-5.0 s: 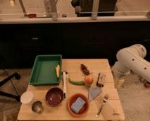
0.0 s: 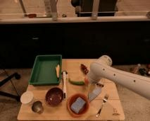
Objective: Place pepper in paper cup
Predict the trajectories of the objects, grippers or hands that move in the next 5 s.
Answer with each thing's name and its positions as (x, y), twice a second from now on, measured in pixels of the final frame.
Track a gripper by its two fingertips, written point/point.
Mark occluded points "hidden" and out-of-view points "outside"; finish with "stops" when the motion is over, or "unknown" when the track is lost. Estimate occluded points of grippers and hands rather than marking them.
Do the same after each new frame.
robot's right gripper: (89, 92)/(86, 76) (86, 91)/(83, 76) (82, 91)/(80, 76) (80, 91)/(77, 76) (79, 91)/(76, 77) (79, 91)/(75, 77) (78, 91)/(75, 78) (78, 91)/(74, 78) (77, 91)/(74, 78) stops

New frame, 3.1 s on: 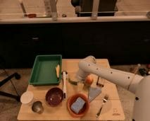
green chili pepper: (77, 82) (77, 82) (77, 82) (77, 82) (76, 82) (74, 81) (72, 80) (70, 79) (68, 78) (66, 77) (64, 76)
robot's right gripper: (78, 91)/(75, 78) (77, 91)/(74, 78) (77, 90)/(74, 77) (77, 89)/(75, 77) (76, 89)/(74, 78) (75, 86)/(74, 82) (75, 84)/(75, 83) (74, 83)/(74, 82) (74, 81)/(74, 80) (72, 78)/(72, 77) (71, 76)/(71, 75)

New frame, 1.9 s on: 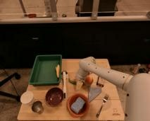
green chili pepper: (77, 82) (75, 81) (72, 80) (70, 79) (68, 78) (66, 77) (64, 76) (62, 75) (60, 74) (58, 73) (56, 72)
robot's right gripper: (76, 90)/(75, 77) (75, 87)/(74, 81) (75, 84)/(75, 83) (74, 83)/(74, 82) (74, 81)/(74, 80) (73, 79)/(73, 78) (71, 76)/(71, 75) (69, 74)/(69, 73) (66, 73)/(66, 72) (62, 72)/(62, 71) (57, 72)/(57, 72)

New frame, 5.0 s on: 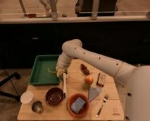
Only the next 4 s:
green chili pepper: (56, 72) (53, 74) (50, 76) (47, 78) (44, 80) (41, 82) (38, 84) (35, 86) (33, 88)
robot's right gripper: (57, 72)/(57, 72) (52, 74)/(52, 73) (45, 78)/(44, 77) (40, 81)/(39, 80) (36, 84)/(36, 83) (35, 86)/(35, 85) (35, 87)/(34, 86) (34, 87)/(34, 87) (34, 88)/(33, 87)

